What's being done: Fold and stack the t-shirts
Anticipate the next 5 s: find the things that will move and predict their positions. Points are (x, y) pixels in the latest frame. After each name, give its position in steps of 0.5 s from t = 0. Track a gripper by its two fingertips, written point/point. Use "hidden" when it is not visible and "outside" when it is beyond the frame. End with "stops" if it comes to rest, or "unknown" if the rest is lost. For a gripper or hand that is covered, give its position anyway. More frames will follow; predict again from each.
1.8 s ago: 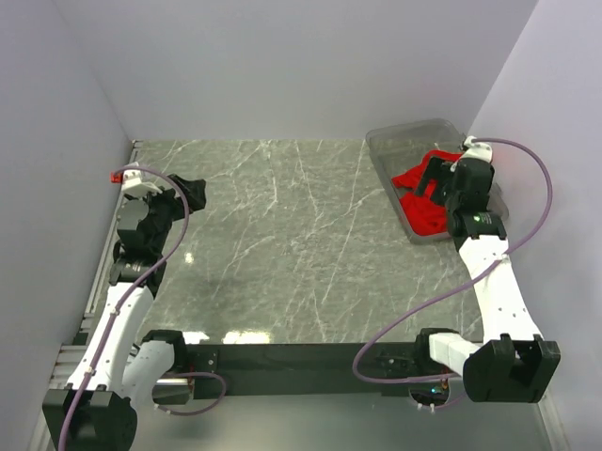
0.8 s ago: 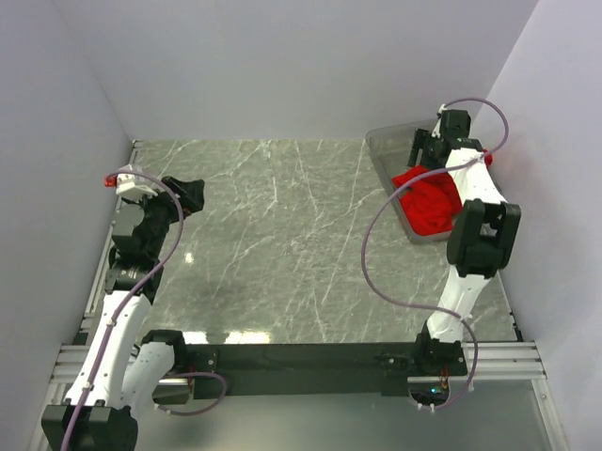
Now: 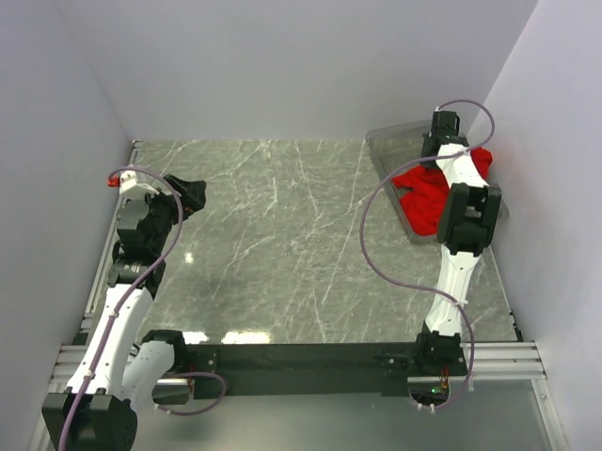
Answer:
red t-shirt: (438, 190) (436, 185) (386, 128) (326, 153) (302, 219) (292, 273) stops
robot's left gripper: (178, 194)/(203, 182) (174, 192)/(198, 180) (165, 185)/(193, 175) (141, 184)/(173, 175) (139, 191)/(171, 182) (183, 192)/(209, 185) (239, 203)/(260, 197) (283, 210)/(301, 213) (288, 212)/(304, 216) (294, 213)/(297, 214) (295, 204)/(295, 204)
robot's right gripper: (427, 166)/(431, 166) (423, 144)/(423, 144) (402, 26)/(402, 26) (369, 9)/(369, 9) (305, 142)/(330, 127) (342, 184)/(361, 169) (354, 217)/(369, 206) (353, 232)/(367, 222) (352, 235)/(365, 226) (336, 265)/(347, 255) (337, 273)/(348, 267)

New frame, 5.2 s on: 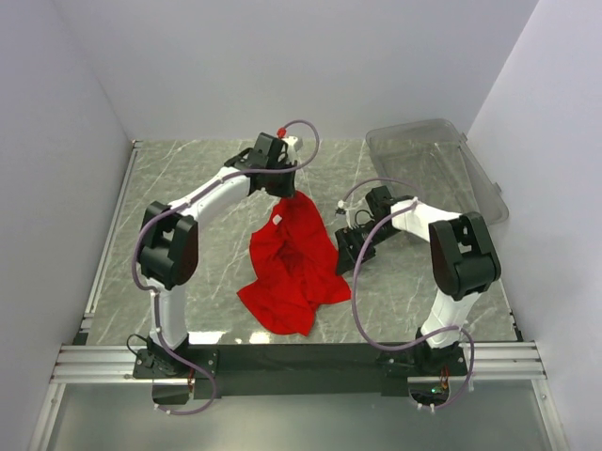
red t-shirt: (293, 269) (290, 267) (287, 255) (285, 240) (263, 224) (244, 233) (241, 236) (241, 236) (241, 236) (252, 233) (294, 197)
robot's left gripper: (295, 196)/(295, 196) (277, 190)/(277, 190) (260, 184)/(260, 184) (239, 183)/(239, 183) (199, 184)/(199, 184) (161, 199)/(162, 198) (165, 196)/(183, 181) (201, 239)/(215, 223) (201, 240)/(215, 224) (212, 242)/(225, 227) (231, 247)/(246, 234)
robot's right gripper: (336, 273)/(346, 268) (332, 274)/(338, 271) (337, 256)/(337, 256) (337, 179)/(337, 179) (297, 128)/(297, 128) (254, 154)/(268, 140) (287, 201)/(298, 189) (283, 230)/(294, 226) (278, 225)/(284, 224) (297, 200)/(297, 200) (321, 149)/(323, 146)

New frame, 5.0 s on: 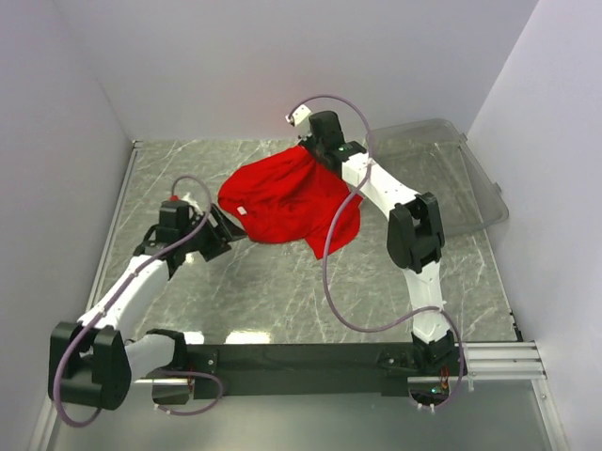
red t-shirt: (294, 197) (295, 197) (296, 197) (294, 197) (284, 203) (280, 205) (277, 202) (274, 195) (268, 200) (269, 223) (269, 230)
robot's left gripper: (231, 247)/(246, 234) (289, 230)/(300, 219) (305, 229)/(305, 229) (265, 206)/(265, 206) (225, 249)/(225, 249) (221, 244)/(221, 244) (216, 240)/(216, 240) (184, 223)/(184, 223) (189, 218)/(189, 218) (199, 248)/(204, 243) (208, 235)/(218, 228)
robot's right gripper: (320, 149)/(323, 146) (330, 178)/(343, 168) (339, 192)/(353, 185) (342, 202)/(356, 195) (332, 226)/(343, 221) (313, 257)/(322, 249) (326, 258)/(326, 258) (374, 177)/(374, 177) (386, 189)/(386, 189) (386, 230)/(386, 230) (374, 209)/(374, 209)

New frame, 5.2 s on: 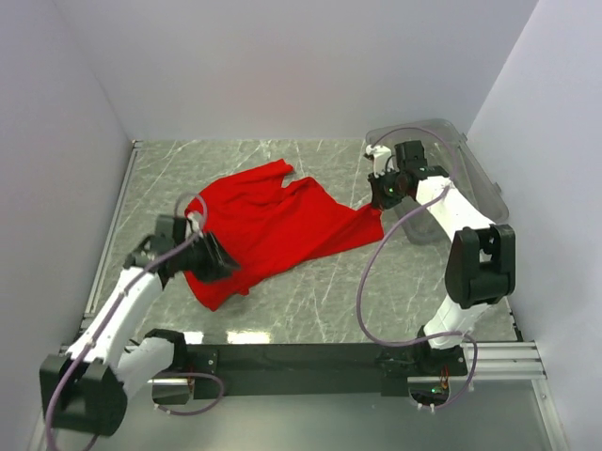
red t-shirt: (269, 230) (269, 230) (269, 230) (269, 229) (278, 223) (289, 231) (282, 239) (277, 236) (272, 231) stops
robot's left gripper: (231, 273)/(240, 266) (246, 299)/(255, 291) (239, 294)/(248, 288) (242, 287)/(242, 287) (248, 254)/(248, 254) (259, 277)/(259, 277) (267, 283)/(268, 282) (245, 243)/(247, 242) (222, 216)/(245, 206) (241, 262)/(255, 260) (247, 268)/(249, 268)
robot's right gripper: (373, 205)/(373, 205) (368, 200)/(368, 200) (368, 202)/(368, 202) (368, 202)/(368, 202) (368, 203)/(368, 203) (367, 197)/(367, 197) (355, 179)/(355, 179) (341, 168)/(341, 168) (339, 177)/(339, 177) (340, 186)/(340, 186) (341, 190)/(341, 190)

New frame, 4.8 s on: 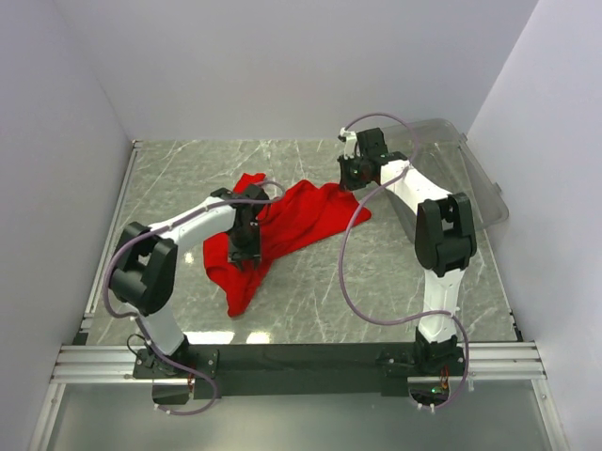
red t-shirt: (271, 232) (269, 230) (269, 231) (269, 231) (269, 231) (269, 231) (271, 229) (278, 203) (278, 99) (283, 153) (296, 202)
robot's left gripper: (243, 270)/(254, 269) (238, 259)/(238, 259) (193, 279)/(211, 268) (226, 262)/(237, 251) (231, 276)/(239, 266) (229, 284)/(238, 275) (235, 271)/(235, 271) (204, 167)/(204, 167) (134, 35)/(134, 35) (185, 166)/(185, 166) (207, 253)/(207, 253)
robot's right gripper: (340, 189)/(340, 189) (341, 189)/(341, 189) (342, 187)/(342, 187) (342, 190)/(342, 190) (342, 190)/(342, 190) (342, 190)/(342, 190) (342, 192)/(342, 192) (335, 114)/(335, 114) (386, 34)/(386, 34) (361, 144)/(361, 144) (365, 232)/(365, 232)

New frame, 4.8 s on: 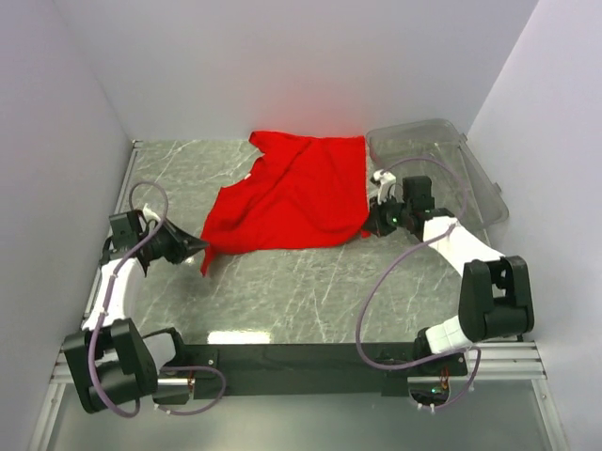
red t-shirt: (295, 198) (297, 209) (294, 226) (296, 234) (296, 236) (296, 237) (295, 238) (295, 238) (295, 238) (295, 238) (290, 236)
robot's left gripper: (207, 243)/(207, 243) (199, 242)/(199, 242) (213, 284)/(213, 284) (208, 285)/(208, 285) (210, 290)/(210, 290) (188, 274)/(200, 257) (230, 221)/(244, 208) (257, 190)/(267, 182) (267, 193)/(274, 186) (267, 190)/(268, 189) (244, 194)/(244, 194)
robot's right gripper: (363, 226)/(363, 226) (370, 232)/(370, 232) (381, 274)/(381, 274) (388, 287)/(388, 287) (389, 290)/(389, 290) (388, 291)/(389, 291) (382, 276)/(387, 266) (368, 250)/(375, 242) stops

